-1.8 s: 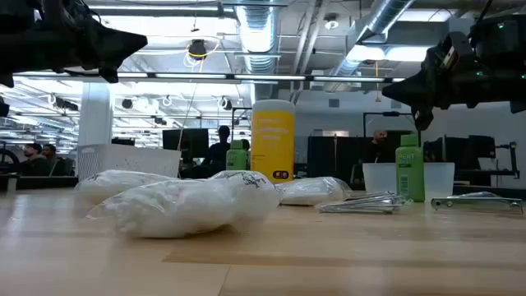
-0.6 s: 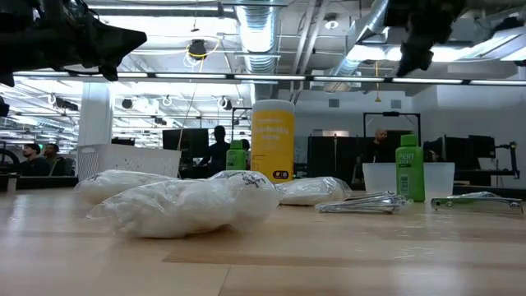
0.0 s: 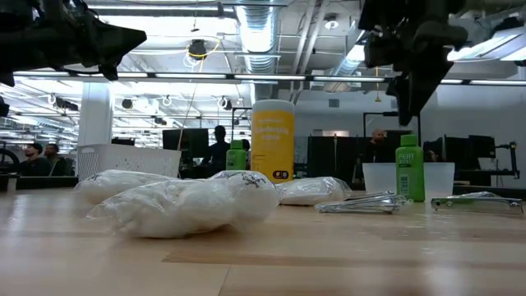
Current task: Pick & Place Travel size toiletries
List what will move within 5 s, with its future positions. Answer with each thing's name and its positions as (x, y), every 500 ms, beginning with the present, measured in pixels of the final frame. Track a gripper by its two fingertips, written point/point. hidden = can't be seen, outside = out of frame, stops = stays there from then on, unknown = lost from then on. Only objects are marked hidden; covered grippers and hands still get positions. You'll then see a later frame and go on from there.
green shampoo bottle: (410, 169) (413, 168) (416, 167) (419, 167) (378, 123) (381, 142) (383, 161) (382, 171) stops
robot's right gripper: (412, 117)/(403, 127) (412, 133)/(403, 141) (411, 146)/(404, 150) (413, 142)/(409, 144) (375, 105)/(376, 106) (386, 117)/(388, 118) (377, 148)/(378, 148) (377, 155)/(379, 155) (376, 156)/(378, 156) (381, 163)/(383, 163) (378, 165)/(382, 165)

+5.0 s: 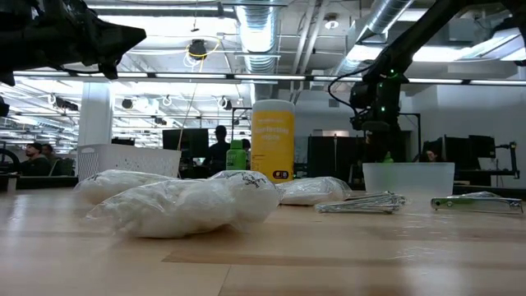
robot's right gripper: (378, 165)/(382, 165) (372, 145)/(378, 146) (363, 68)/(368, 83) outside outside outside outside outside outside outside (413, 68)/(415, 73)

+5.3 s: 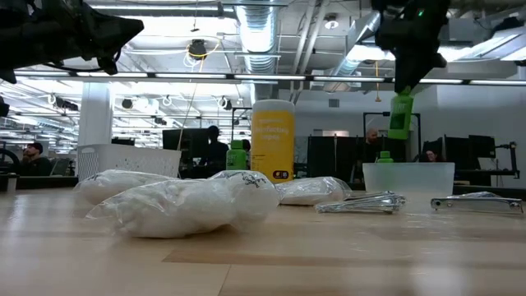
green shampoo bottle: (401, 113) (419, 134) (410, 160) (408, 169) (408, 173) stops
robot's right gripper: (398, 94)/(402, 96) (410, 120)/(416, 120) (402, 143)/(408, 143) (401, 152)/(406, 152) (402, 159)/(407, 159) (399, 159)/(406, 159) (397, 160)/(408, 159) (397, 158)/(410, 158) (371, 117)/(383, 120) (284, 60)/(291, 68) (230, 109)/(238, 115)

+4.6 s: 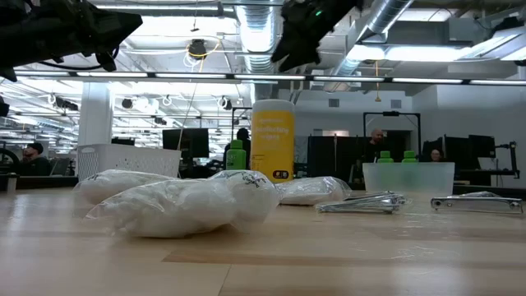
green shampoo bottle: (237, 164) (237, 164) (237, 164) (237, 164) (237, 164) (238, 164) (263, 122) (326, 119) (389, 128) (407, 137) (407, 157)
robot's right gripper: (270, 65)/(277, 74) (230, 117)/(237, 123) (230, 126)/(237, 130) (225, 132)/(232, 136) (229, 144)/(235, 147) (233, 147)/(236, 149) (251, 102)/(253, 104) (341, 99)/(344, 101) (382, 109)/(386, 109) (398, 125)/(405, 125) (397, 144)/(403, 143)

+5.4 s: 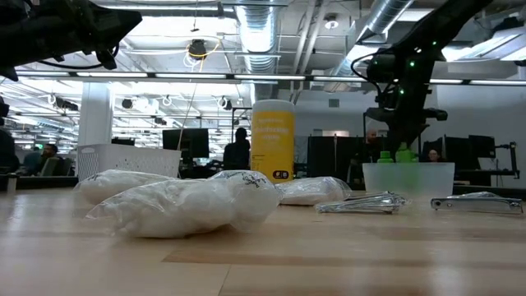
robot's left gripper: (141, 16)/(141, 16) (142, 17)/(142, 17) (141, 16)/(141, 16) (141, 16)/(141, 16) (141, 15)/(141, 15) (141, 14)/(141, 14) (141, 14)/(141, 14) (140, 14)/(140, 14) outside stops
robot's right gripper: (396, 151)/(402, 151) (394, 151)/(401, 151) (395, 157)/(402, 157) (391, 156)/(398, 156) (391, 156)/(398, 156) (391, 156)/(398, 156) (390, 156)/(400, 156) (380, 140)/(391, 141) (366, 62)/(373, 67) (458, 112)/(451, 118) (459, 168)/(437, 170)

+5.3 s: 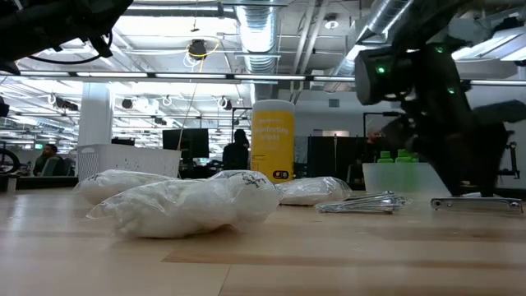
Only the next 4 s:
plastic-wrapped nail clipper: (477, 198) (472, 198) (430, 176) (323, 86) (276, 50) (228, 14) (217, 4) hidden hidden
robot's left gripper: outside (136, 1)/(136, 1) outside (160, 27)/(157, 17) (217, 8)/outside outside outside outside outside
robot's right gripper: (489, 198)/(461, 198) (495, 217)/(476, 214) (455, 195)/(452, 195) (301, 73)/(302, 75) (224, 22)/(225, 24) outside/(214, 3) outside outside outside

